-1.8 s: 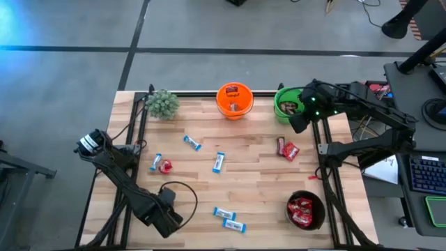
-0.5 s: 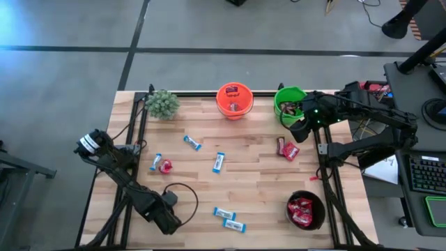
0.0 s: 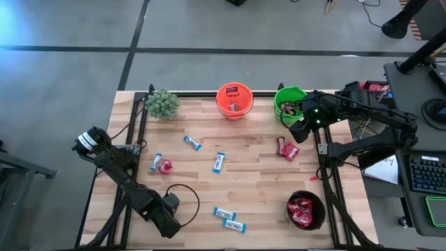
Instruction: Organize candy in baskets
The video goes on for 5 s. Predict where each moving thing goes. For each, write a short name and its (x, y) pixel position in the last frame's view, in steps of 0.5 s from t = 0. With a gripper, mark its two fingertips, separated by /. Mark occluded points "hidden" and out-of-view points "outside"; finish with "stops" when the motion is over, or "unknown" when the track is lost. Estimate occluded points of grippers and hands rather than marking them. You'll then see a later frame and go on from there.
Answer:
red candy packet: hidden (177, 206) (183, 183) (188, 169) (194, 155) (196, 152) (198, 152) (201, 150) (202, 149) (203, 148) (208, 150)
robot's left gripper: (166, 222)/(166, 222) (173, 215)/(173, 215) (182, 191)/(182, 191) (188, 176)/(188, 176) (194, 161)/(194, 161) (196, 159)/(196, 159) (199, 160)/(199, 160) (202, 158)/(202, 158) (205, 157)/(205, 157) (205, 154)/(205, 155) (203, 155)/(207, 164)
robot's right gripper: (290, 131)/(294, 128) (272, 135)/(273, 132) (254, 136)/(255, 133) (238, 145)/(238, 141) (228, 150)/(226, 143) (210, 152)/(209, 145) (204, 154)/(203, 147) (204, 156)/(202, 148) (203, 152)/(202, 146) (202, 149)/(202, 149) (207, 150)/(207, 150)

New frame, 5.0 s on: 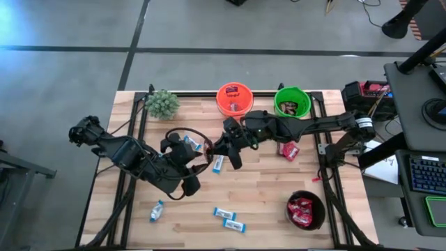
red candy packet: (208, 150) (234, 159) (260, 169) (281, 181) (292, 197) (297, 204) (300, 204) stops
robot's left gripper: (203, 155)/(207, 164) (201, 152)/(206, 163) (197, 152)/(201, 164) (197, 154)/(200, 166) (197, 156)/(200, 167) (197, 159)/(199, 171) (197, 159)/(199, 171) (196, 150)/(199, 162) (188, 122)/(193, 133) (176, 94)/(183, 103) (163, 83)/(171, 91)
robot's right gripper: (207, 150)/(207, 150) (231, 155)/(231, 155) (257, 163)/(257, 163) (281, 185)/(281, 185) (295, 203)/(296, 203) (303, 207)/(303, 207) (302, 204)/(302, 204) (296, 164)/(296, 164) (302, 121)/(302, 121) (296, 101)/(296, 101) (294, 92)/(294, 92)

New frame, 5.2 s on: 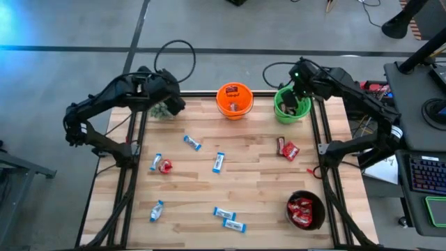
robot's left gripper: (165, 82)/(174, 89) (169, 78)/(175, 86) (161, 64)/(170, 71) (157, 65)/(164, 74) (152, 60)/(161, 69) (152, 60)/(160, 69) (143, 58)/(151, 67) stops
robot's right gripper: (297, 89)/(297, 89) (298, 84)/(298, 83) (291, 87)/(295, 86) (297, 89)/(302, 87) (305, 106)/(310, 104) (307, 124)/(313, 123) (297, 137)/(303, 136) (292, 141)/(299, 140) (285, 139)/(294, 138) (279, 141)/(287, 139) (276, 140)/(284, 139)

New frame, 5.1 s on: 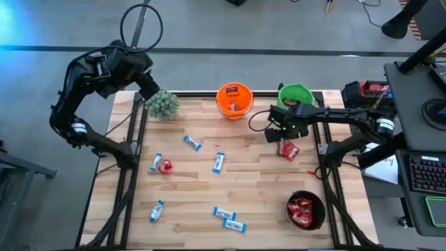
brown candy bar: (280, 146) (280, 146) (280, 146) (280, 146) (280, 146) (280, 146) (280, 146) (280, 146) (277, 144) (268, 136) hidden
robot's right gripper: (276, 140)/(284, 138) (275, 141)/(283, 140) (274, 144)/(282, 142) (276, 146)/(283, 144) (275, 145)/(283, 143) (275, 145)/(283, 144) (277, 145)/(285, 144) (277, 145)/(283, 145) (278, 145)/(278, 145) (263, 136)/(263, 135) (273, 110)/(273, 110)

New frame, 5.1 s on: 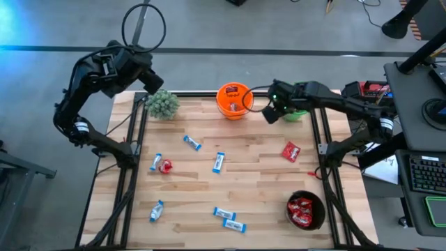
robot's left gripper: (140, 57)/(150, 65) (145, 58)/(154, 66) (146, 59)/(155, 67) (148, 55)/(157, 63) (158, 65)/(168, 71) (169, 76)/(178, 79) (166, 85)/(174, 84) (169, 113)/(177, 116) (186, 127)/(194, 131) (192, 132)/(200, 137) (187, 139)/(193, 146)
robot's right gripper: (277, 106)/(277, 106) (292, 94)/(292, 94) (299, 89)/(300, 89) (295, 90)/(301, 86) (295, 90)/(301, 86) (295, 90)/(301, 86) (300, 94)/(305, 91) (306, 104)/(311, 100) stops

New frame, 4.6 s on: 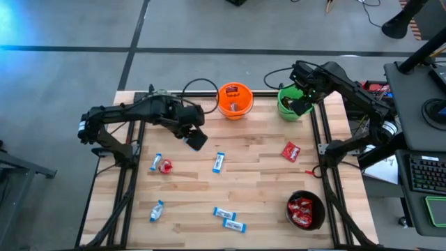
robot's left gripper: (188, 134)/(196, 139) (191, 144)/(196, 151) (198, 174)/(202, 182) (202, 180)/(206, 189) (202, 180)/(206, 189) (204, 181)/(208, 189) (213, 181)/(216, 189) (213, 178)/(216, 187) (214, 183)/(216, 192) (215, 178)/(215, 188) (218, 185)/(217, 194)

